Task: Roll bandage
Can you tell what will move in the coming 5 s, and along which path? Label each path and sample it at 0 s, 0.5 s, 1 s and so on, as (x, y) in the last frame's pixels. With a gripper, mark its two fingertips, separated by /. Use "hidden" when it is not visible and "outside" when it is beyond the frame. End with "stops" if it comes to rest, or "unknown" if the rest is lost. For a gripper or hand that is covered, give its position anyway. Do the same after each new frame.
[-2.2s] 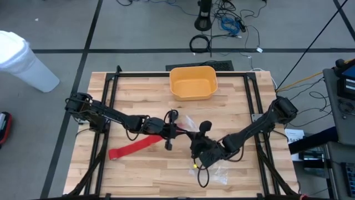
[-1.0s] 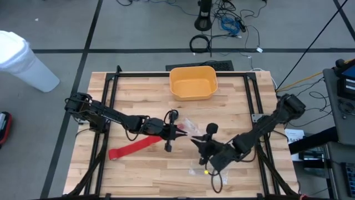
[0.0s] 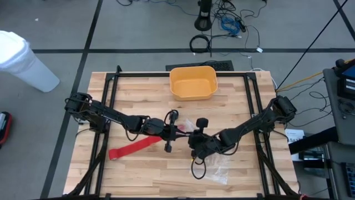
small clear plastic bag: (187, 127) (186, 122) (187, 121) (190, 126) (191, 121) (192, 116) (193, 117) (194, 124) (195, 129) (198, 134) (198, 143)
robot's left gripper: (187, 134)/(187, 134) (187, 132)/(187, 132) (186, 127)/(186, 128) (187, 130)/(187, 131) (187, 124)/(187, 125) (186, 112)/(187, 113) (190, 118)/(190, 119) (191, 124)/(191, 125) (190, 123)/(191, 124) (189, 123)/(190, 126) (186, 130)/(187, 136)
robot's right gripper: (187, 132)/(187, 132) (190, 129)/(190, 129) (190, 132)/(190, 132) (191, 137)/(191, 135) (196, 131)/(198, 127) (188, 131)/(191, 126) (181, 129)/(188, 120) (184, 126)/(186, 124) (188, 130)/(188, 130) (195, 144)/(195, 144) (202, 151)/(202, 151)

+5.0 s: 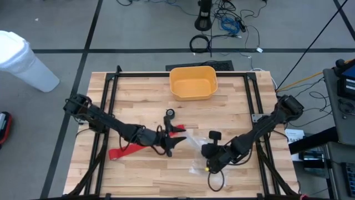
small clear plastic bag: (198, 143) (199, 145) (197, 146) (196, 145) (196, 142) (197, 139) (197, 140) (195, 141) (194, 142) (190, 145) (190, 146)
robot's left gripper: (186, 130)/(187, 136) (184, 135)/(184, 141) (187, 141)/(185, 147) (186, 140)/(186, 140) (186, 134)/(186, 134) (186, 132)/(186, 132) (186, 133)/(186, 133) (185, 133)/(185, 133) (185, 133)/(185, 133) (185, 136)/(185, 136) (185, 136)/(185, 136)
robot's right gripper: (202, 151)/(202, 151) (206, 152)/(206, 152) (206, 152)/(206, 152) (205, 151)/(205, 151) (207, 148)/(207, 145) (204, 135)/(205, 130) (183, 136)/(183, 131) (181, 136)/(181, 132) (182, 134)/(182, 134) (187, 133)/(187, 133) (196, 134)/(196, 134)

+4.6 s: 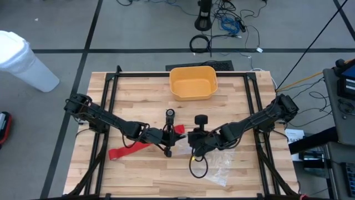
robot's right gripper: (189, 133)/(189, 133) (198, 136)/(199, 136) (203, 143)/(203, 143) (209, 145)/(210, 145) (204, 148)/(205, 144) (189, 140)/(191, 135) (183, 137)/(184, 132) stops

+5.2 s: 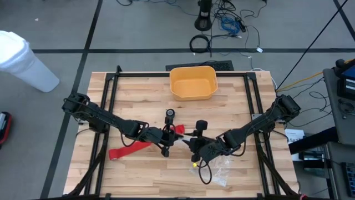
small clear plastic bag: (191, 143) (192, 142) (192, 142) (195, 140) (195, 140) (193, 127) (195, 113) (196, 104) (195, 107) (196, 116) (198, 123)
robot's left gripper: (183, 136)/(183, 136) (183, 136)/(183, 136) (183, 136)/(183, 136) (184, 132)/(184, 132) (184, 132)/(184, 132) (184, 117)/(184, 117) (187, 102)/(187, 102) (185, 94)/(185, 94) (183, 98)/(183, 98) (186, 118)/(186, 118) (192, 127)/(192, 127)
robot's right gripper: (183, 139)/(184, 134) (185, 137)/(186, 132) (193, 141)/(194, 136) (202, 144)/(204, 139) (202, 137)/(204, 133) (205, 103)/(206, 101) (219, 88)/(219, 88) (210, 94)/(210, 94) (213, 100)/(213, 100) (205, 106)/(205, 106) (196, 126)/(196, 126)

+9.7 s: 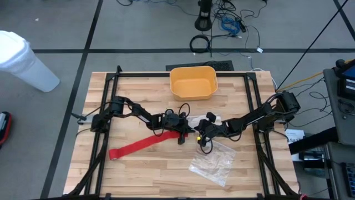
robot's right gripper: (194, 128)/(194, 128) (195, 130)/(195, 130) (196, 129)/(196, 129) (205, 137)/(206, 135) (208, 126)/(208, 125) (207, 136)/(207, 136) (201, 133)/(201, 133) (202, 122)/(202, 122) (205, 128)/(205, 127) (206, 131)/(207, 127) (219, 131)/(220, 127)

